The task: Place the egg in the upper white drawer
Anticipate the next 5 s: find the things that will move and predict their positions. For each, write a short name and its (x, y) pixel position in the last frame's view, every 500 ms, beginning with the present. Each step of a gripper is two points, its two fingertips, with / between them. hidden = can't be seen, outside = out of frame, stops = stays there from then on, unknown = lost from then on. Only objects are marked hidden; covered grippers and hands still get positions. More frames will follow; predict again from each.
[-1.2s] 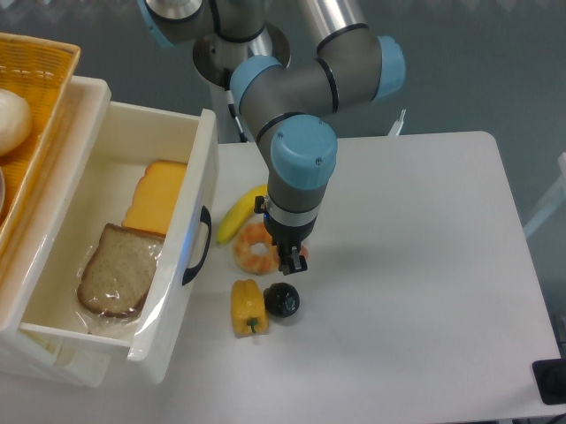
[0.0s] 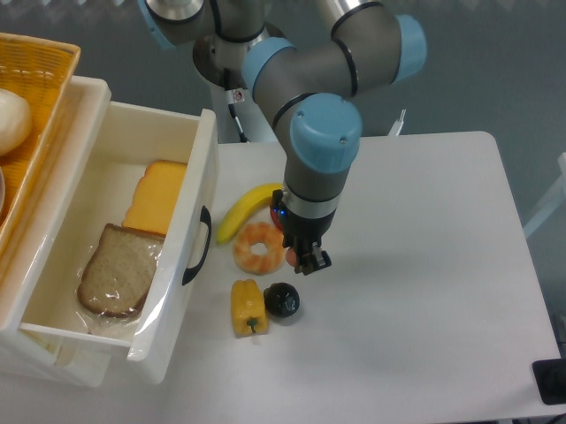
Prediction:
brown egg: (302, 255) (308, 224) (275, 192) (220, 176) (177, 176) (150, 188) (137, 200) (136, 205) (137, 210) (135, 214) (133, 216)
gripper: (296, 263)/(293, 257) (306, 229)/(302, 223) (269, 195)/(264, 189) (205, 176)/(201, 170) (161, 178)/(158, 172) (133, 196)/(131, 189) (124, 207)/(123, 199) (124, 216)/(123, 208) (129, 218)/(128, 210) (124, 220)/(124, 212) (122, 223)/(122, 213)

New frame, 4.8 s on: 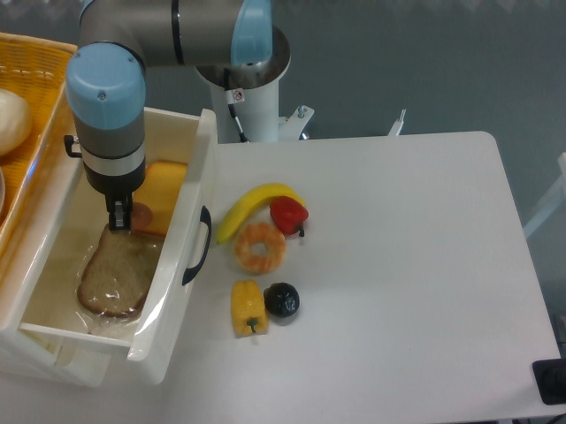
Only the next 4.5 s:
gripper: (122, 223)/(122, 212) (123, 225)/(122, 213) (121, 228)/(121, 213) (121, 229)/(121, 213) (122, 232)/(121, 212) (120, 236)/(120, 206) (121, 240)/(120, 196) (132, 239)/(129, 190) (157, 221)/(140, 175) (184, 206)/(150, 168)

